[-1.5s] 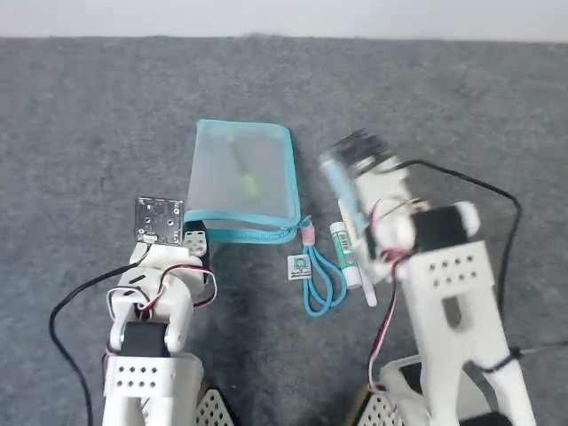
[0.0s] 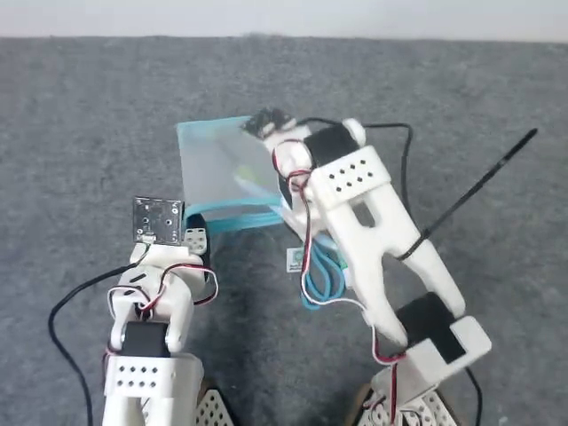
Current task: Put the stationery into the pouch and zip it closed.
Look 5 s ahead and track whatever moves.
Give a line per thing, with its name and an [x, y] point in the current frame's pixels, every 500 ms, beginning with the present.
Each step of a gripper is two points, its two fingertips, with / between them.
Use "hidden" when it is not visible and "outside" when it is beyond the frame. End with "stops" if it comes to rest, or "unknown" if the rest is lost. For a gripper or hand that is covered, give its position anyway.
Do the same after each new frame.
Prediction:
translucent zip pouch with blue trim: [233, 174] [244, 175] [254, 176] [253, 181] [243, 183] [234, 182] [235, 181] [236, 180] [236, 180] [249, 178] [264, 182]
light blue pen: [270, 198] [268, 193] [266, 187] [259, 191] [257, 187] [250, 182] [249, 179] [249, 178] [249, 178] [261, 175] hidden
lime green and gray pen: [236, 161] hidden hidden [266, 166] [258, 167] [250, 166] [250, 164] [250, 163] [250, 163] [259, 161] hidden
left gripper: [185, 217]/[191, 217] [202, 218]/[208, 219] [218, 220]/[225, 221] [198, 217]/[204, 218] [182, 215]/[189, 216] [174, 213]/[181, 214] [178, 214]/[184, 215] [179, 214]/[185, 215] [178, 214]/[185, 215] [197, 214]/[203, 215] [218, 220]/[225, 221]
right gripper: [276, 209]/[286, 201] [267, 203]/[281, 194] [258, 196]/[275, 186] [303, 174]/[320, 165] [352, 224]/[372, 217] [361, 247]/[382, 242] [362, 249]/[381, 244] [362, 248]/[380, 244] [415, 229]/[432, 227] [359, 228]/[376, 223] [320, 220]/[336, 213]

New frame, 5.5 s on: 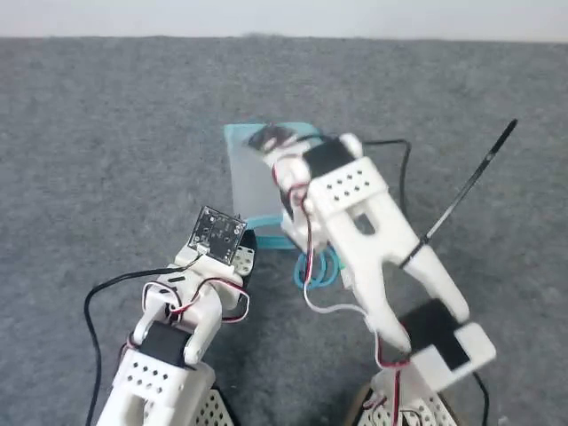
translucent zip pouch with blue trim: [278, 185] [269, 179] [259, 181] [253, 181] stops
light blue pen: hidden [280, 169] [269, 172] [263, 174] stops
cream and lavender pen: hidden hidden [357, 252] [357, 252] [358, 253] [371, 249] [390, 241] [409, 234] [417, 231] stops
green and white glue stick: [344, 256] [344, 256] [344, 256] [344, 256] [343, 256] [343, 256] [343, 256] [343, 256] [350, 252] [363, 246] [373, 241]
left gripper: [240, 225]/[246, 227] [240, 223]/[247, 225] [211, 218]/[218, 219] [197, 216]/[203, 217] stops
right gripper: [281, 211]/[296, 203] [279, 189]/[296, 180] [309, 193]/[327, 185] [338, 228]/[357, 220] [351, 255]/[368, 249] [348, 256]/[364, 250] [341, 251]/[358, 244] [334, 245]/[352, 238] [350, 239]/[369, 233] [381, 231]/[401, 228] [407, 227]/[427, 226]

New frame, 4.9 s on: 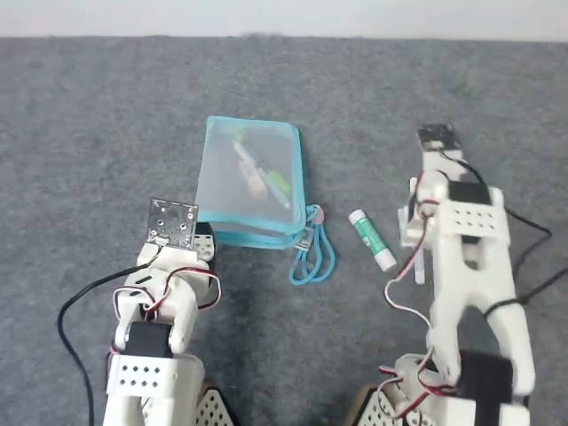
translucent zip pouch with blue trim: [252, 182] [251, 182] [251, 182] [250, 181] [249, 181] [249, 181] [249, 181] [249, 182] [249, 182] [262, 182] [268, 182]
light blue pen: [262, 175] [262, 175] [262, 175] [261, 174] [261, 174] [261, 174] [261, 174] [261, 174] [261, 174] [272, 173] [277, 171]
pink eraser: [253, 179] [253, 179] [253, 179] [253, 179] [253, 179] [253, 179] [253, 179] [253, 179] [253, 179] [265, 178] [270, 176]
cream and lavender pen: [417, 231] [417, 231] [417, 231] [417, 231] [418, 231] [406, 240] [368, 261] [319, 286] [335, 265] [320, 267] [313, 266]
green and white glue stick: [373, 241] [373, 241] [373, 241] [373, 241] [373, 241] [370, 242] [366, 243] [362, 245] hidden [362, 246] hidden
lime green and gray pen: [263, 163] [263, 163] [263, 163] [263, 163] [263, 163] [263, 163] [263, 163] [263, 163] [263, 163] [272, 162] [275, 161]
left gripper: [195, 218]/[201, 219] [194, 218]/[200, 219] [192, 218]/[198, 218] [191, 216]/[197, 216] [190, 215]/[196, 216] [190, 215]/[197, 216] [191, 215]/[197, 216] [192, 216]/[198, 217] [192, 216]/[198, 217] [210, 218]/[216, 219] [219, 218]/[225, 220]
right gripper: [406, 225]/[427, 224] [408, 236]/[429, 235] [409, 243]/[428, 243] [410, 244]/[425, 244] [412, 245]/[424, 245] [403, 251]/[414, 248] [366, 268]/[375, 262] [315, 289]/[321, 280] [329, 270]/[335, 260] [320, 274]/[327, 264] [313, 262]/[321, 252]

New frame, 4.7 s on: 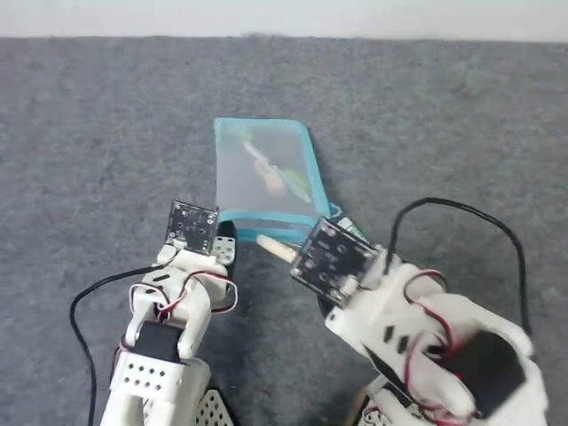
translucent zip pouch with blue trim: [267, 182] [269, 182] [271, 182] [273, 183] [268, 183] [247, 183] [242, 181] [237, 180] [232, 179] stops
light blue pen: [277, 172] [276, 170] [276, 169] [277, 170] [272, 170] [254, 172] [249, 171] [244, 170] [240, 169] stops
pink eraser: [270, 178] [269, 175] [269, 173] [272, 174] [268, 174] [248, 176] [244, 175] [239, 174] [235, 173] stops
cream and lavender pen: [313, 267] [313, 266] [313, 264] [307, 369] [309, 366] [309, 365] [308, 364] [307, 362] [307, 357] [325, 328] [391, 249]
lime green and gray pen: [275, 162] [276, 161] [276, 160] [277, 161] [273, 161] [258, 164] [253, 163] [249, 162] [245, 161] stops
left gripper: [217, 218]/[224, 220] [220, 218]/[226, 220] [223, 218]/[229, 220] [223, 218]/[229, 220] [215, 216]/[221, 218] [183, 208]/[189, 209] [179, 207]/[185, 208] [175, 207]/[181, 207] stops
right gripper: [317, 275]/[323, 265] [310, 252]/[320, 242] [304, 230]/[317, 219] [310, 247]/[325, 237] [331, 326]/[343, 312] [321, 350]/[330, 335] [309, 354]/[316, 340] [297, 358]/[302, 346] [288, 357]/[292, 347] [309, 328]/[315, 318] [383, 253]/[392, 247]

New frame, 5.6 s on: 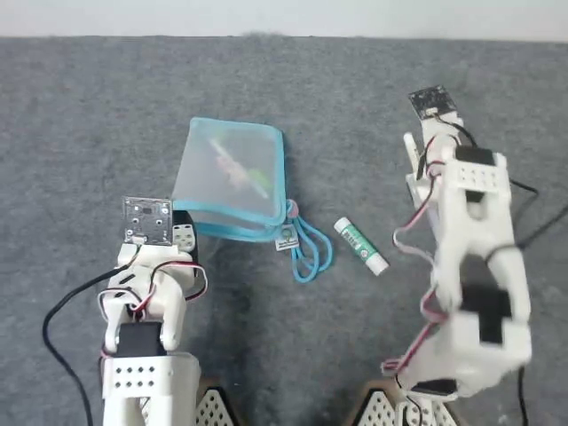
translucent zip pouch with blue trim: [231, 179] [231, 179] [238, 178] [239, 178] [249, 178] [252, 178] [271, 180] [269, 178] [262, 173] [265, 174] [263, 178]
light blue pen: [239, 169] [239, 169] [244, 167] [244, 167] [253, 164] [255, 164] [275, 167] [271, 162] [263, 158] [266, 160] [265, 163]
pink eraser: [233, 172] [233, 172] [238, 171] [239, 171] [248, 169] [250, 169] [269, 171] [269, 167] [261, 162] stops
cream and lavender pen: [423, 185] [428, 201] [430, 205] [433, 208] [404, 198] [323, 258] [315, 243] [298, 204] [266, 180] [254, 171] [250, 173]
lime green and gray pen: [243, 161] [243, 161] [247, 160] [248, 160] [255, 157] [257, 157] [276, 160] hidden hidden [273, 155] [270, 157]
left gripper: [173, 209]/[179, 209] [173, 209]/[179, 209] [182, 208]/[188, 209] [183, 208]/[189, 209] [199, 209]/[205, 209] [201, 209]/[208, 209] [221, 212]/[228, 214] [237, 217]/[243, 219] [238, 217]/[244, 219] [225, 214]/[231, 215] [207, 211]/[213, 213]
right gripper: [417, 185]/[428, 181] [422, 197]/[438, 194] [423, 218]/[441, 214] [430, 216]/[440, 213] [406, 216]/[416, 211] [343, 275]/[349, 265] [318, 252]/[325, 243] [297, 210]/[305, 202] [280, 191]/[291, 181] [307, 190]/[322, 180] [343, 234]/[362, 223]

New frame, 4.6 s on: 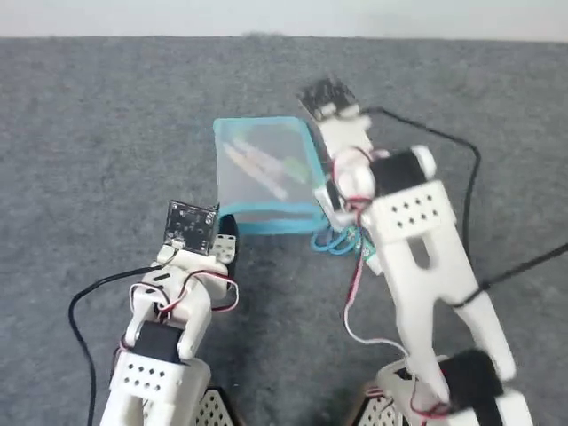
translucent zip pouch with blue trim: [269, 176] [261, 178] [261, 178] [261, 178] [261, 179] [261, 179] [261, 179] [242, 170] [217, 160] [224, 163] [242, 171]
light blue pen: [270, 162] [264, 163] [264, 163] [264, 163] [263, 164] [263, 164] [263, 164] [238, 158] [206, 150] [213, 152] [236, 158]
pink eraser: [264, 162] [259, 165] [259, 165] [259, 165] [259, 165] [259, 166] hidden hidden [209, 154] [215, 155] [235, 159]
cream and lavender pen: [256, 172] [248, 173] [248, 173] [248, 173] [247, 174] [247, 175] [247, 174] [227, 169] [200, 162] [206, 162] [224, 165]
green and white glue stick: [361, 246] [361, 246] [361, 246] [365, 245] [379, 237] [352, 247] [292, 247] hidden hidden [246, 188] [235, 181]
lime green and gray pen: [273, 155] [269, 158] [269, 158] [269, 158] [269, 159] [269, 160] hidden hidden hidden hidden [245, 153]
left gripper: [218, 212]/[225, 214] [203, 211]/[209, 212] [203, 211]/[209, 212] [203, 211]/[209, 212] [204, 213]/[210, 214] [204, 216]/[210, 217] [204, 215]/[210, 216] [204, 214]/[210, 215] stops
right gripper: [324, 193]/[341, 184] [351, 248]/[370, 238] [354, 256]/[373, 243] [359, 253]/[375, 243] [376, 249]/[391, 241] [355, 263]/[367, 252] [294, 257]/[303, 243] [260, 217]/[270, 204] [238, 186]/[250, 173] [245, 186]/[263, 170] [285, 185]/[304, 172]

